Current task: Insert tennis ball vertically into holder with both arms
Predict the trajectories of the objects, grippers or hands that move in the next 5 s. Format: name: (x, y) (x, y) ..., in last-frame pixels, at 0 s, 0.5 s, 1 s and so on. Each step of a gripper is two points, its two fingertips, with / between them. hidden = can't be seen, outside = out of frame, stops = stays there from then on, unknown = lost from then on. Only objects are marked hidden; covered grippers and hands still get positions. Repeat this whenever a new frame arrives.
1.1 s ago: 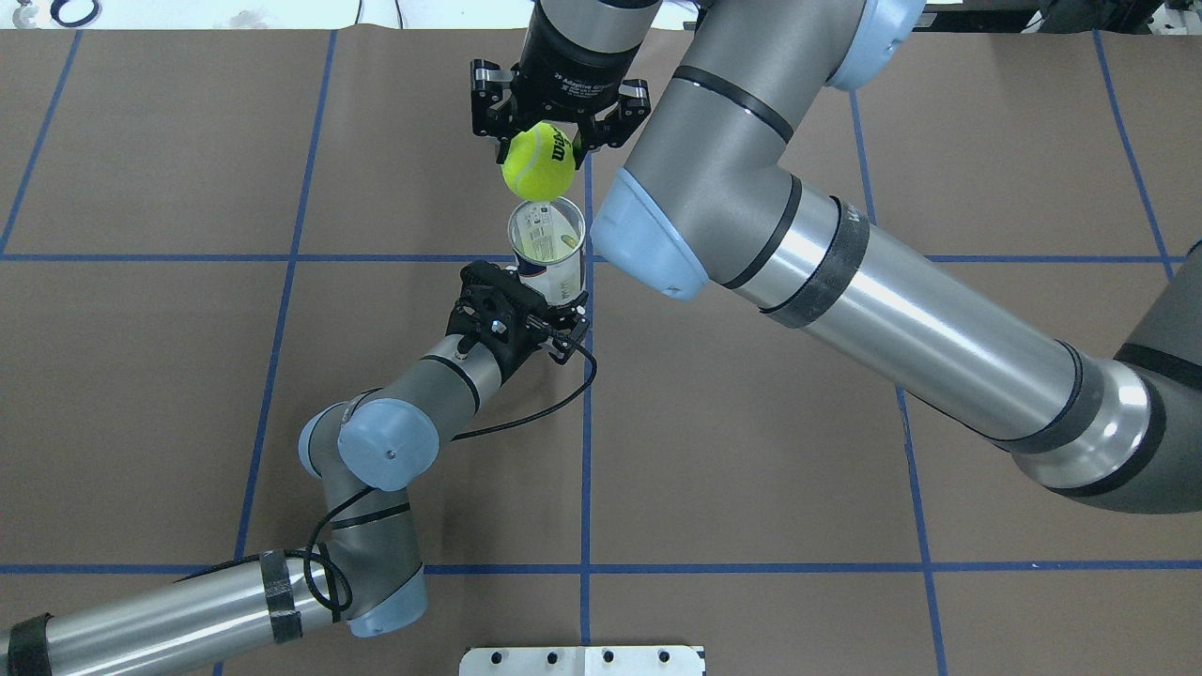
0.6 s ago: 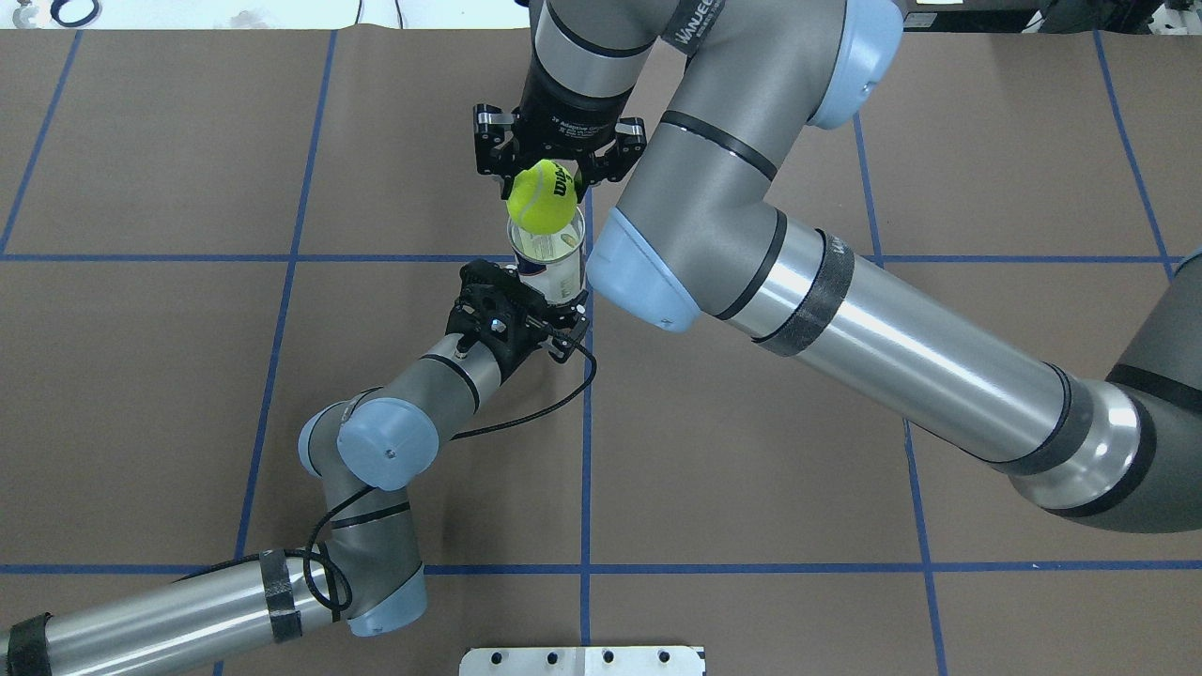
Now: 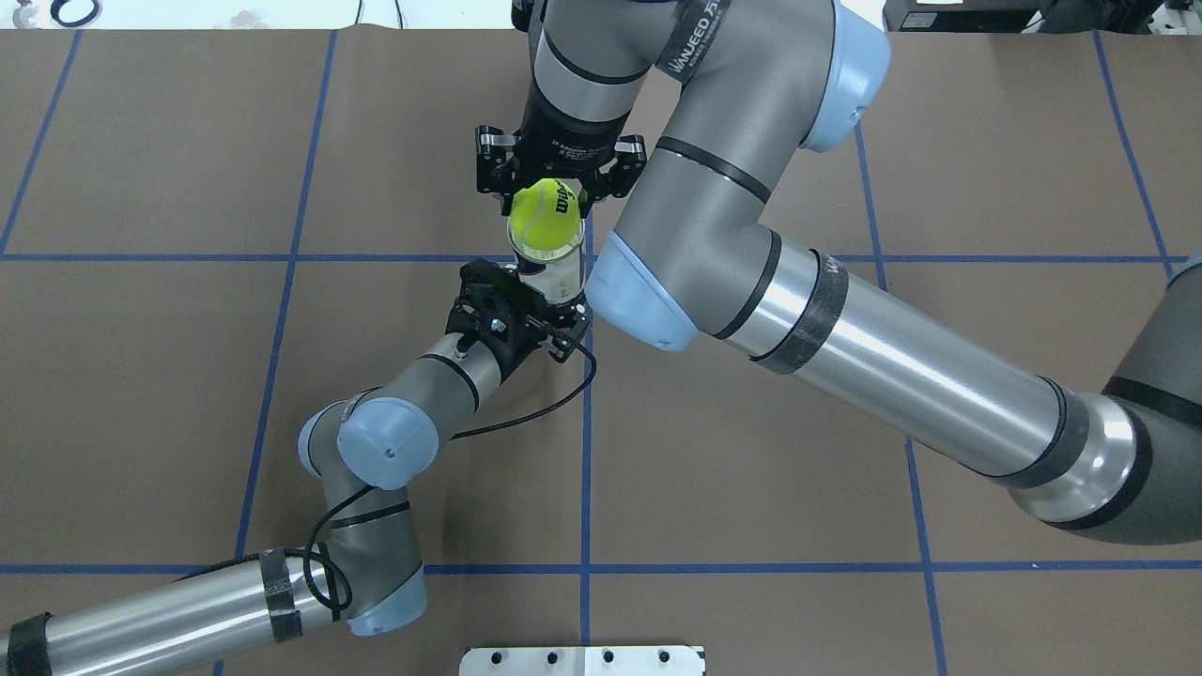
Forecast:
yellow tennis ball: (545, 214) (545, 235) (546, 257) stops
robot's left gripper: (532, 263)/(581, 293) (532, 263)/(581, 293) (523, 263)/(582, 299) (523, 264)/(582, 300) (522, 266)/(581, 303) (495, 280)/(554, 319) (467, 317)/(524, 364) (354, 335)/(413, 383) (166, 226)/(233, 263) outside/(56, 171) outside
robot's right gripper: (511, 211)/(574, 213) (493, 205)/(582, 207) (491, 199)/(581, 202) (496, 172)/(588, 176) (510, 155)/(601, 161) (515, 150)/(606, 157) (532, 136)/(622, 145) (664, 95)/(750, 114) (866, 132)/(941, 135) (1098, 183)/(1160, 165) outside

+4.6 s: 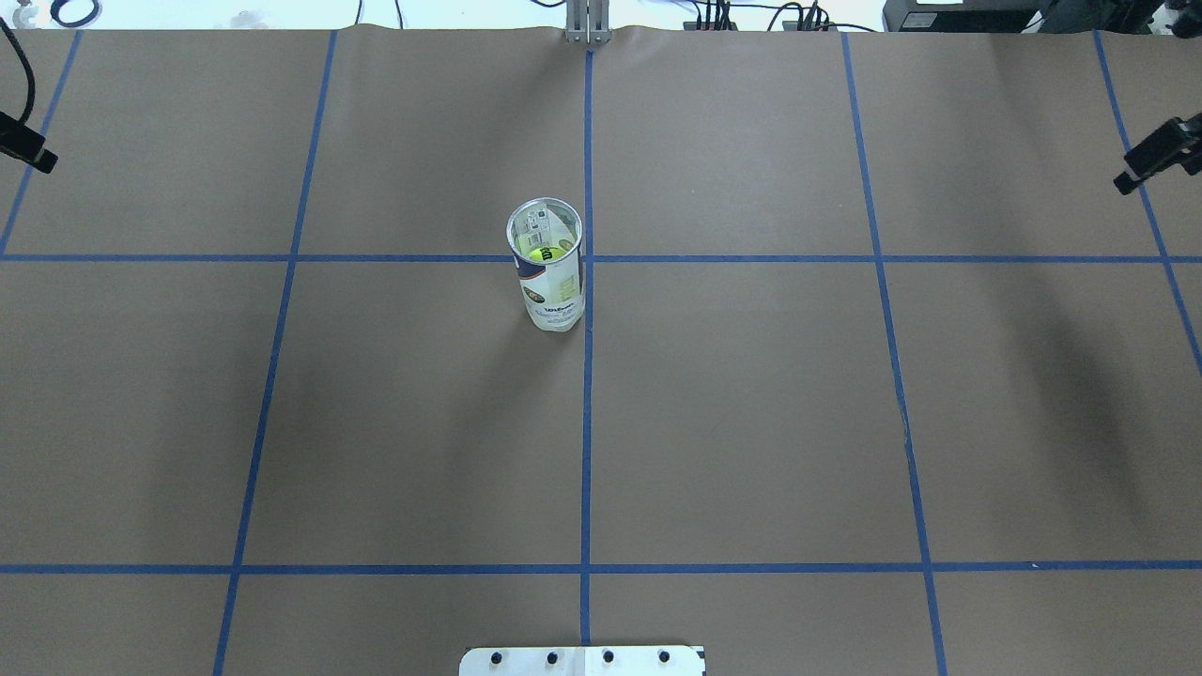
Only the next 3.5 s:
robot's left gripper: outside/(38, 167) outside outside outside outside outside outside outside
robot's right gripper: (1123, 189)/(1184, 170) outside outside outside outside outside outside outside

